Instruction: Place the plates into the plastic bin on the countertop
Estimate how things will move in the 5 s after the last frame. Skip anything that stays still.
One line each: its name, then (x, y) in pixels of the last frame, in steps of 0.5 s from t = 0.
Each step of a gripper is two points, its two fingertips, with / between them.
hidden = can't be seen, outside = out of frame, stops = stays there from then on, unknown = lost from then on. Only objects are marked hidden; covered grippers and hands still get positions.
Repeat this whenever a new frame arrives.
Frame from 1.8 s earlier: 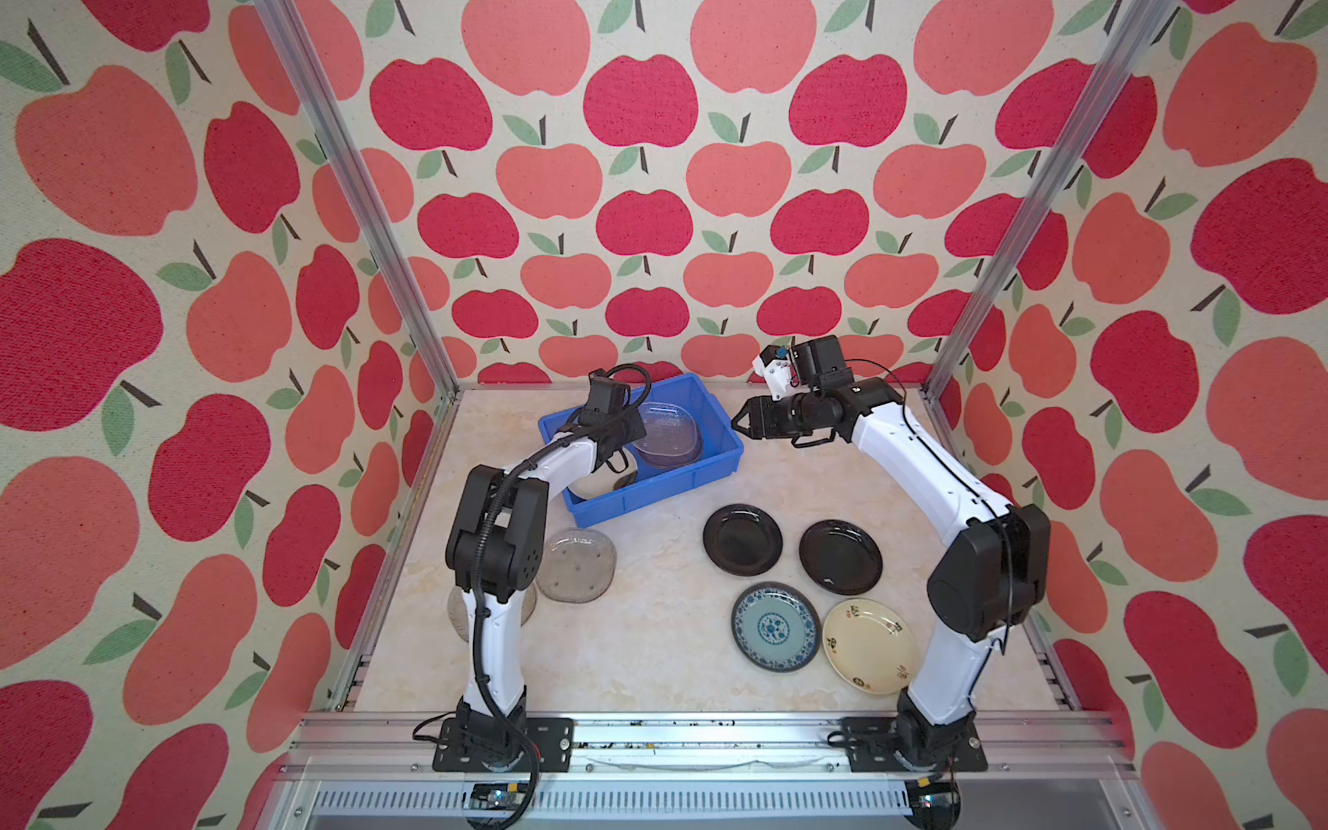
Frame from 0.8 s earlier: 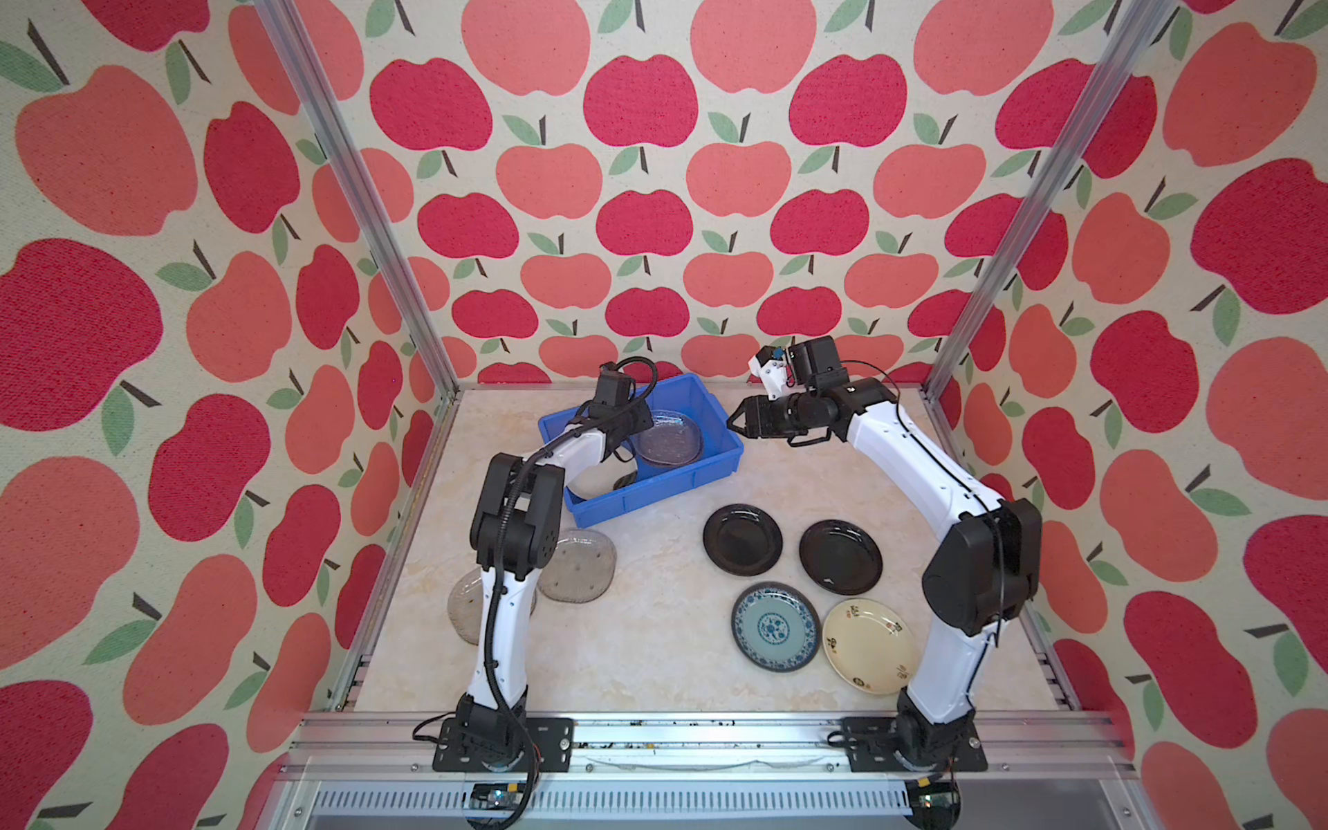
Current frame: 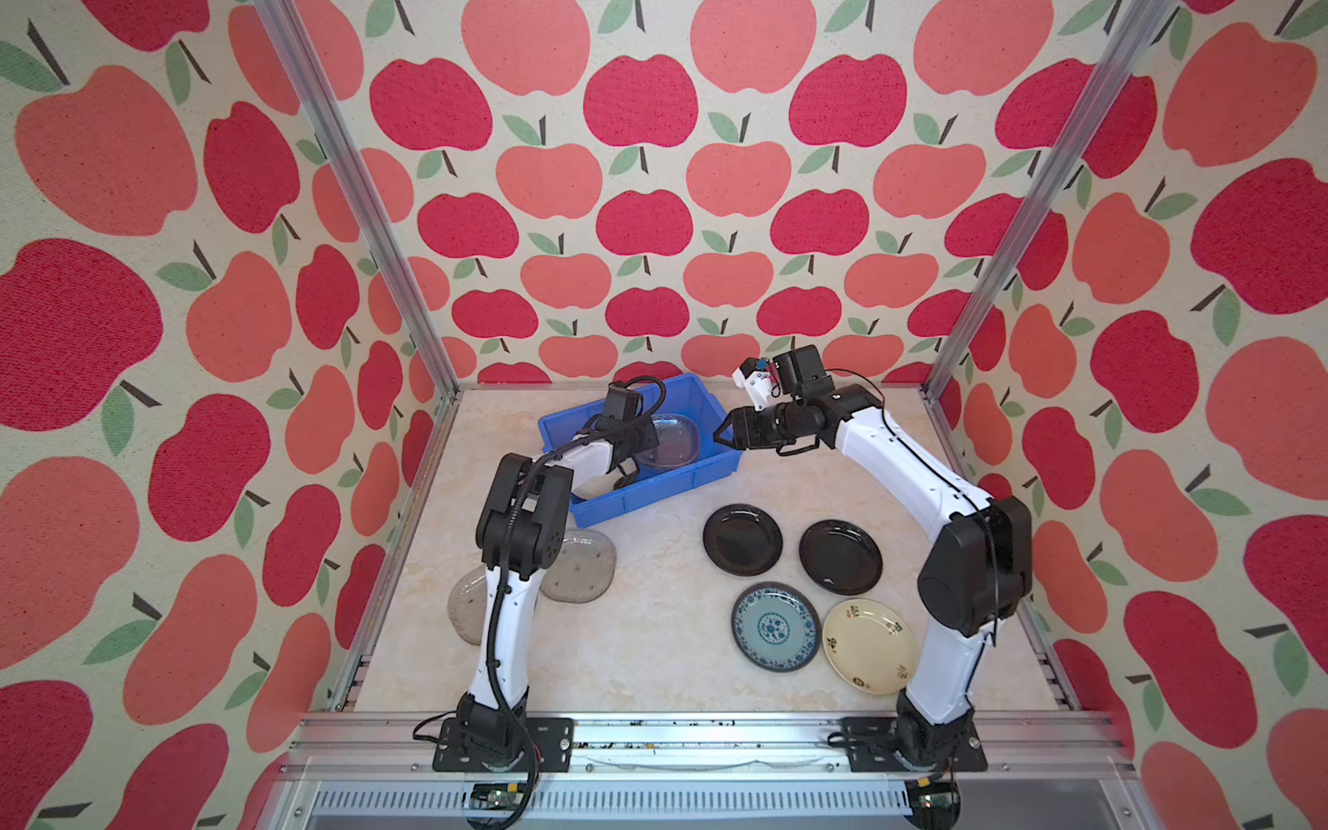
clear glass plate: (575, 564) (575, 564) (575, 564) (575, 564) (575, 564) (575, 564) (575, 564) (579, 572) (592, 570) (627, 547) (650, 531)
left gripper: (658, 438)/(647, 452) (662, 440)/(652, 456) (655, 453)/(646, 472) (638, 477)/(631, 500) (602, 520)/(598, 549) (591, 530)/(587, 559) (589, 533)/(585, 562) (591, 532)/(587, 561) (599, 524)/(595, 552) (613, 508)/(607, 533) (619, 503)/(614, 527)
right gripper: (716, 432)/(722, 444) (712, 436)/(718, 448) (672, 481)/(681, 494) (634, 527)/(645, 540) (608, 562)/(619, 577) (603, 568)/(613, 582) (602, 563)/(610, 576) (607, 559)/(614, 572) (623, 552)/(627, 563) (659, 528)/(664, 538) (683, 513)/(687, 523)

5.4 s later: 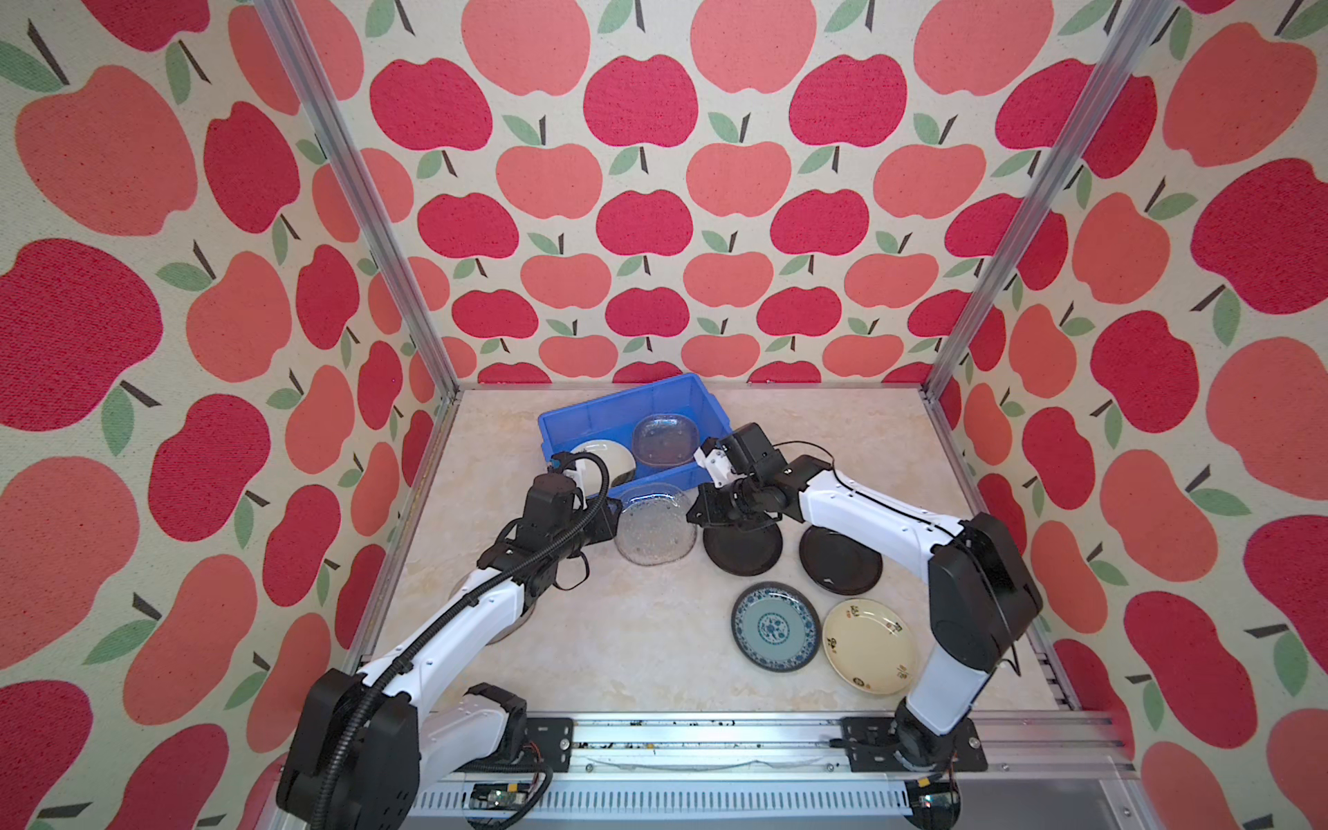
clear glass plate: (656, 527) (656, 523) (657, 507) (665, 434) (668, 414) (665, 425) (663, 435) stops
left gripper: (620, 508)/(616, 529) (620, 514)/(616, 533) (623, 505)/(619, 520) (634, 430)/(631, 445) (643, 408)/(639, 420) (640, 416)/(636, 428) (639, 423)/(634, 435) (647, 429)/(640, 442) (659, 433)/(649, 448) (663, 431)/(653, 447) (667, 421)/(657, 437)
right gripper: (689, 510)/(693, 521) (687, 506)/(692, 516) (691, 490)/(699, 502) (724, 432)/(730, 446) (737, 407)/(743, 421) (733, 409)/(739, 422) (729, 411)/(736, 424) (726, 413)/(735, 425) stops

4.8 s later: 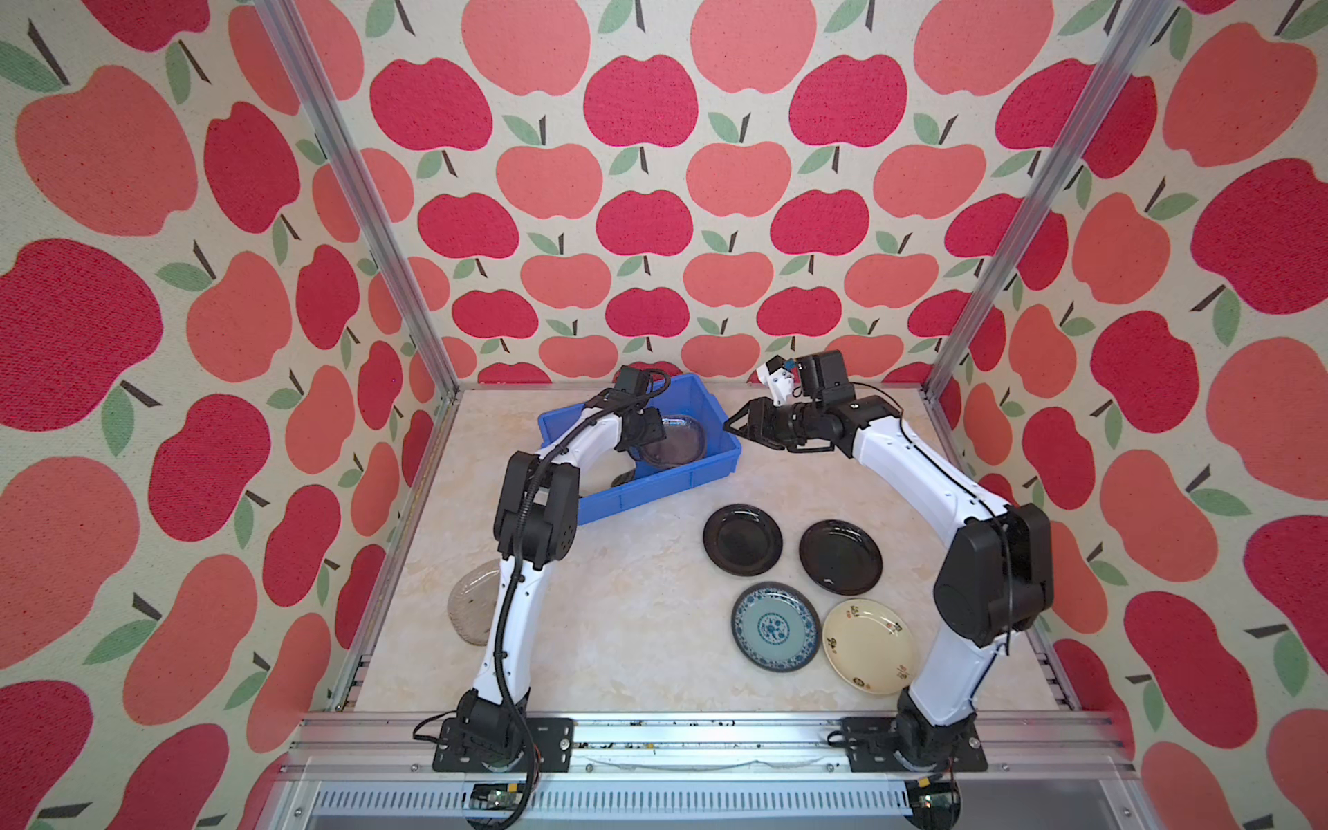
clear glass plate: (492, 602) (492, 602) (492, 602) (492, 602) (492, 602) (492, 602) (492, 602) (492, 602) (487, 602) (498, 596) (529, 583)
left gripper: (664, 430)/(654, 446) (670, 411)/(662, 427) (673, 428)/(662, 445) (663, 434)/(653, 453) (598, 467)/(598, 498) (533, 500)/(544, 544) (546, 510)/(556, 554) (546, 517)/(556, 556) (541, 521)/(555, 559) (545, 510)/(555, 547) (562, 479)/(564, 514)
right gripper: (724, 421)/(733, 434) (718, 421)/(726, 434) (718, 421)/(726, 434) (696, 437)/(704, 450) (626, 518)/(634, 531) (556, 598)/(564, 612) (527, 579)/(537, 593) (527, 581)/(535, 596) (525, 583)/(532, 594) (538, 578)/(544, 589) (570, 567)/(576, 577)

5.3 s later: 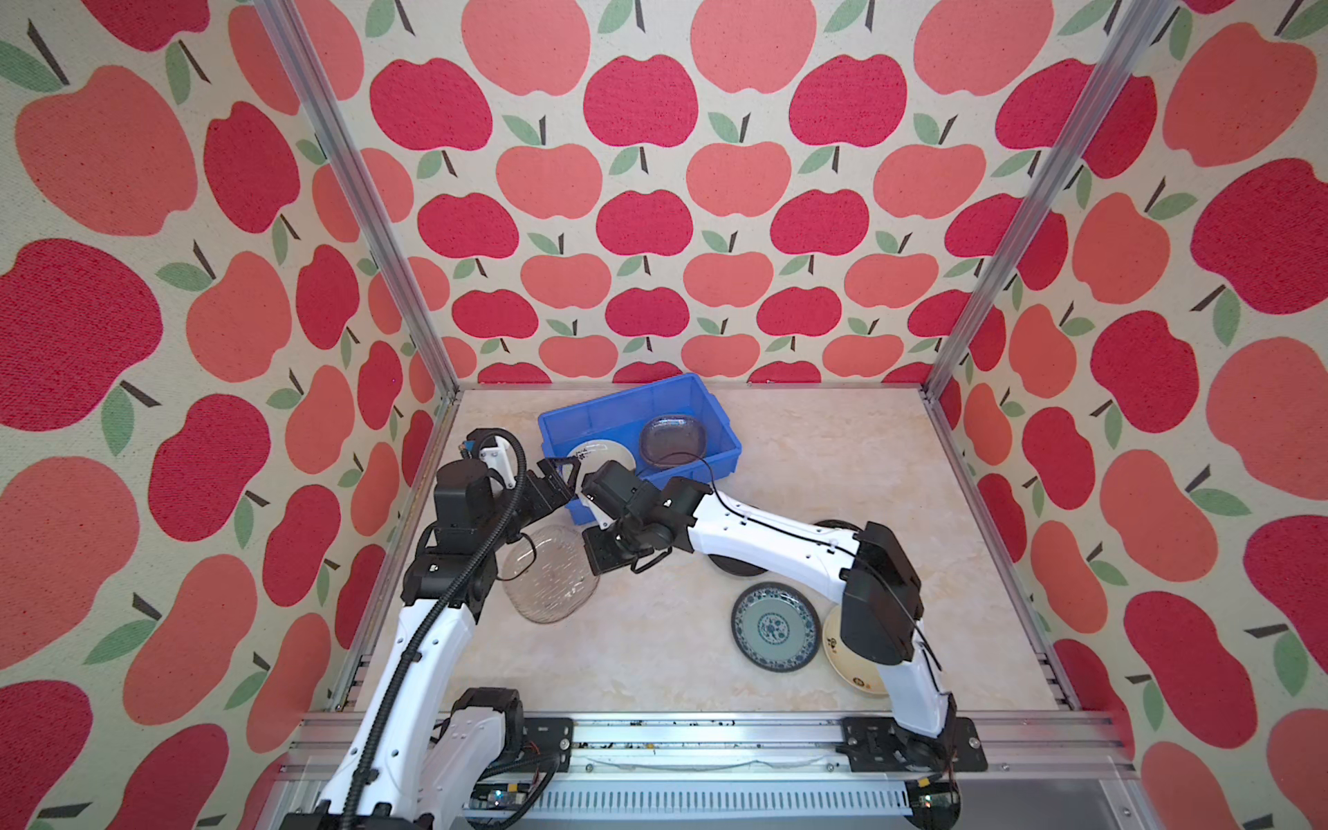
clear glass plate: (548, 575) (627, 500) (656, 459) (660, 450) (667, 427) (671, 421) (675, 433) stops
left gripper: (573, 461)/(569, 494) (614, 430)/(604, 461) (629, 442)/(618, 463) (629, 436)/(621, 451) (634, 409)/(629, 421) (642, 397)/(637, 408) (655, 413)/(647, 423) (663, 409)/(653, 422) (668, 410)/(657, 425) (671, 417)/(661, 432) (674, 422)/(664, 438)
right gripper: (589, 560)/(595, 571) (666, 490)/(672, 500) (691, 456)/(695, 467) (695, 445)/(700, 455) (711, 422)/(717, 434) (721, 411)/(730, 423) (719, 409)/(727, 422) (718, 410)/(726, 423) (716, 418)/(724, 430) (713, 426)/(721, 438) (713, 431)/(722, 444)

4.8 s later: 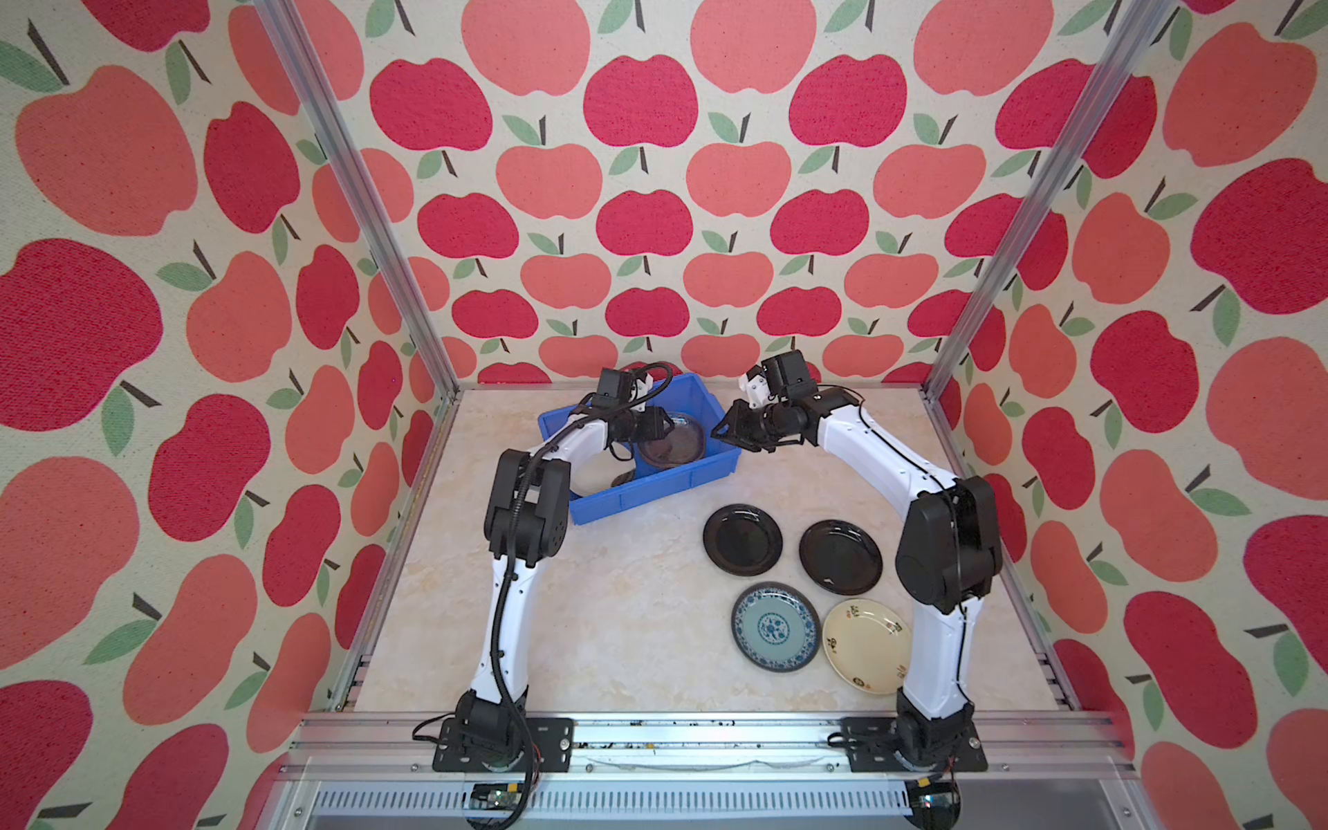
black plate: (743, 539) (743, 539) (743, 539) (743, 539) (743, 539) (740, 539) (734, 539) (734, 525) (732, 462) (669, 423) (612, 436)
left gripper: (672, 423)/(662, 438) (676, 421)/(666, 438) (683, 388)/(674, 407) (712, 504)/(703, 523) (711, 525)/(707, 541) (705, 522)/(703, 539) (703, 521)/(700, 537) (703, 513)/(699, 529) (686, 471)/(679, 491) (616, 455)/(609, 476) (585, 469)/(579, 488)
right gripper: (712, 430)/(720, 442) (716, 434)/(724, 446) (766, 450)/(774, 463) (778, 517)/(789, 529) (775, 516)/(785, 528) (767, 511)/(775, 524) (762, 513)/(770, 525) (768, 505)/(774, 518) (769, 445)/(773, 457) (704, 406)/(707, 418) (645, 415)/(650, 427)

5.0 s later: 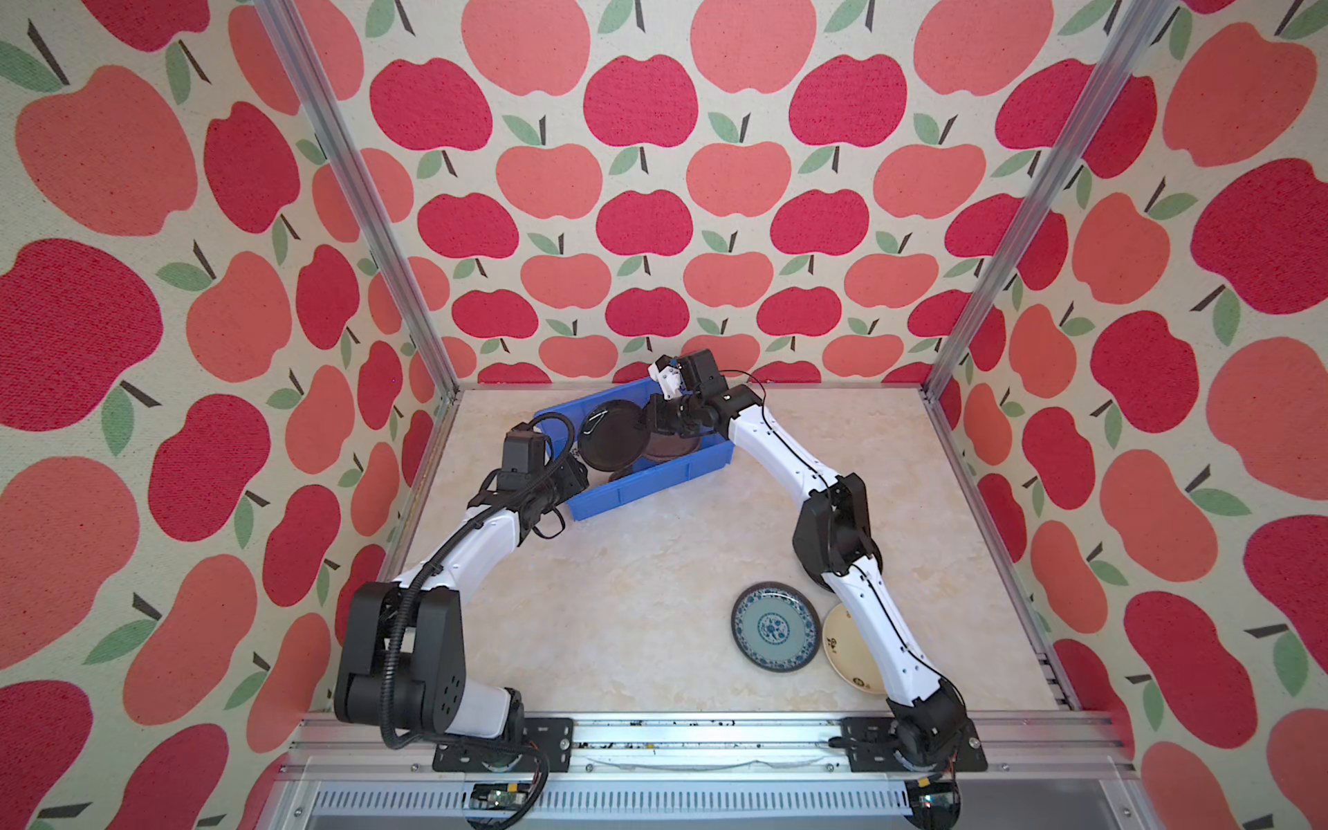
black plate: (612, 436) (609, 453) (609, 469) (609, 474) (605, 475) (606, 479) stops
left gripper: (585, 469)/(579, 488) (578, 474)/(572, 491) (569, 483)/(563, 497) (571, 488)/(565, 502) (574, 488)/(568, 503) (577, 490)/(570, 504) (583, 490)/(576, 505) (629, 508)/(620, 526) (714, 554)/(701, 571) (745, 581)/(735, 593) (751, 593)/(741, 604)
right gripper: (645, 415)/(650, 427) (639, 432)/(644, 443) (638, 447)/(645, 458) (638, 449)/(645, 461) (628, 445)/(637, 462) (627, 450)/(637, 467) (621, 448)/(631, 466) (660, 455)/(670, 474) (755, 477)/(761, 498) (772, 490)/(784, 513) (780, 504)/(793, 527)

